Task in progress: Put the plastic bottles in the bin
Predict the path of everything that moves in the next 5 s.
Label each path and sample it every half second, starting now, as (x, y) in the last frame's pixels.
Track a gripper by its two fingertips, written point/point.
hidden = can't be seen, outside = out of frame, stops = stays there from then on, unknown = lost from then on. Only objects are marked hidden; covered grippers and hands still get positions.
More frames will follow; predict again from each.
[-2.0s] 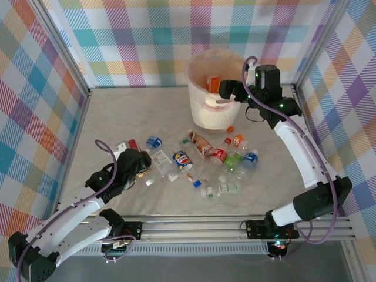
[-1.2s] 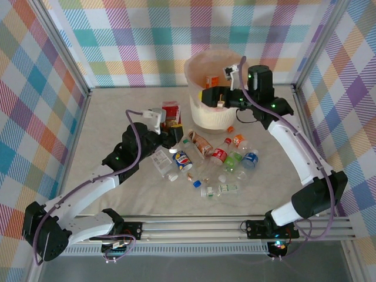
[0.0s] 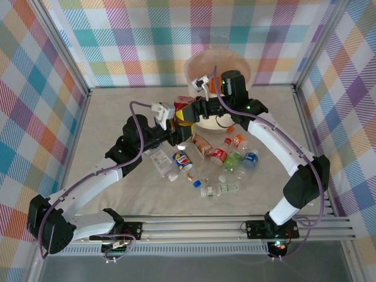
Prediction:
red-label amber tea bottle: (184, 119) (183, 119) (193, 90) (204, 57) (208, 61) (210, 76) (210, 82) (210, 86) (210, 90) stops
robot's left gripper: (182, 116)/(193, 123) (177, 112)/(193, 124) (159, 116)/(177, 127) (146, 127)/(167, 132) (138, 132)/(160, 132) (135, 134)/(157, 133) (134, 135)/(156, 133) (130, 138)/(152, 134) (127, 145)/(148, 137) (133, 156)/(153, 147) (141, 163)/(160, 153)
robot's right gripper: (177, 114)/(182, 109) (178, 112)/(182, 108) (186, 87)/(194, 81) (199, 43)/(211, 39) (208, 57)/(219, 55) (203, 71)/(213, 69) (200, 83)/(211, 82) (199, 85)/(215, 84) (200, 78)/(218, 76) (210, 63)/(231, 62) (220, 79)/(242, 79)

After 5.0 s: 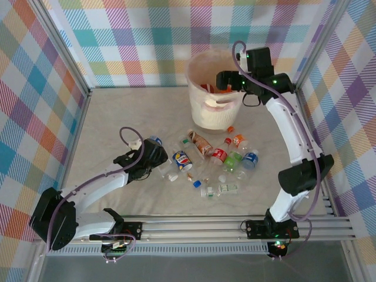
clear square white-label bottle: (163, 163) (163, 163) (162, 163) (161, 163) (160, 163) (160, 163) (160, 162) (161, 160) (157, 164) (155, 167) (154, 167)
robot's left gripper: (141, 163)/(160, 153) (148, 165)/(167, 156) (151, 165)/(169, 156) (147, 166)/(166, 157) (142, 164)/(162, 156) (146, 158)/(166, 151) (149, 161)/(169, 154) (149, 160)/(169, 153) (145, 165)/(165, 160) (143, 169)/(163, 163) (145, 173)/(164, 168)
robot's right gripper: (220, 79)/(242, 79) (224, 89)/(247, 89) (223, 92)/(246, 92) (223, 95)/(244, 96) (222, 96)/(244, 97) (223, 96)/(244, 98) stops

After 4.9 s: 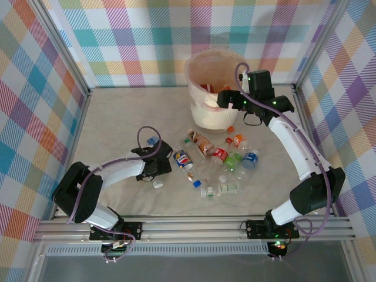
clear square white-label bottle: (154, 167) (154, 166) (156, 149) (166, 127) (172, 121) (173, 120) (189, 95) (205, 70) (222, 51) (215, 68) (213, 80)
robot's left gripper: (144, 173)/(164, 168) (146, 171)/(161, 166) (148, 154)/(163, 150) (160, 130)/(175, 132) (171, 121)/(185, 126) (172, 121)/(186, 126) (166, 119)/(185, 126) (147, 127)/(168, 132) (133, 134)/(155, 134) (129, 136)/(151, 134) (129, 137)/(151, 134)
robot's right gripper: (221, 98)/(242, 100) (221, 99)/(241, 101) (219, 101)/(237, 103) (196, 109)/(213, 109) (176, 113)/(191, 110) (172, 115)/(181, 113) (173, 110)/(180, 108) (190, 77)/(201, 75) (219, 41)/(230, 42) (209, 66)/(219, 67) (202, 78)/(213, 79)

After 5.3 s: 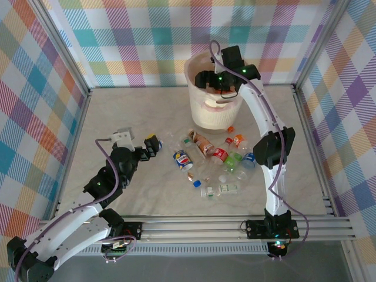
clear square white-label bottle: (214, 85) (220, 88) stops
blue-label water bottle with white cap: (157, 142) (157, 142) (157, 142) (157, 142) (156, 142) (153, 141) (150, 140) (149, 134) (167, 137) (181, 134) (184, 136)
robot's left gripper: (130, 137)/(152, 135) (132, 137)/(154, 134) (134, 126)/(156, 126) (141, 131)/(161, 136) (144, 132)/(162, 138) (144, 137)/(160, 142) (141, 146)/(158, 148) (144, 141)/(155, 142) (167, 135)/(177, 137) (182, 135)/(189, 140) (187, 138)/(193, 144)
robot's right gripper: (197, 83)/(213, 85) (200, 71)/(220, 72) (228, 82)/(252, 82) (244, 128)/(268, 132) (245, 143)/(268, 148) (245, 142)/(267, 148) (243, 142)/(265, 147) (238, 139)/(259, 146) (214, 133)/(230, 138) (194, 125)/(202, 126) (183, 123)/(189, 121)

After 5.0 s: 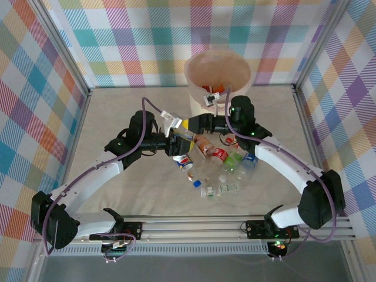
blue-label water bottle with white cap: (184, 136) (184, 135) (187, 126) (202, 84) (220, 64) (222, 73) (220, 86) (219, 92) stops
robot's left gripper: (187, 138)/(193, 144) (187, 137)/(194, 143) (179, 130)/(192, 142) (170, 129)/(185, 141) (169, 130)/(185, 141) (166, 133)/(184, 141) (166, 135)/(185, 141) (160, 142)/(180, 141) (167, 159)/(187, 155) (170, 162)/(190, 158) (171, 166)/(188, 162)
robot's right gripper: (183, 123)/(189, 121) (179, 125)/(183, 124) (181, 119)/(186, 116) (196, 76)/(207, 72) (216, 51)/(230, 50) (219, 58)/(230, 60) (218, 65)/(234, 69) (222, 62)/(242, 66) (238, 96)/(260, 100) (244, 124)/(266, 130) (244, 129)/(266, 135)

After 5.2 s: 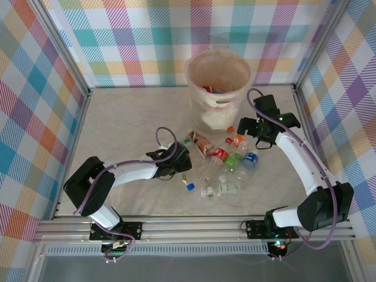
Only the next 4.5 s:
Pepsi bottle with blue cap: (179, 163) (173, 165) (167, 158) (168, 126) (183, 76) (199, 46) (211, 50) (216, 64) (219, 81) (220, 86)
robot's left gripper: (171, 168)/(186, 163) (168, 171)/(180, 167) (162, 167)/(171, 165) (159, 126)/(169, 126) (173, 73)/(183, 75) (198, 43)/(206, 47) (207, 50)/(214, 54) (211, 60)/(219, 67) (211, 63)/(223, 74) (213, 64)/(224, 75)
robot's right gripper: (243, 130)/(265, 136) (242, 129)/(263, 135) (237, 128)/(258, 134) (235, 129)/(256, 135) (235, 132)/(255, 139) (234, 135)/(254, 142) (234, 138)/(254, 145) (235, 139)/(255, 146) stops

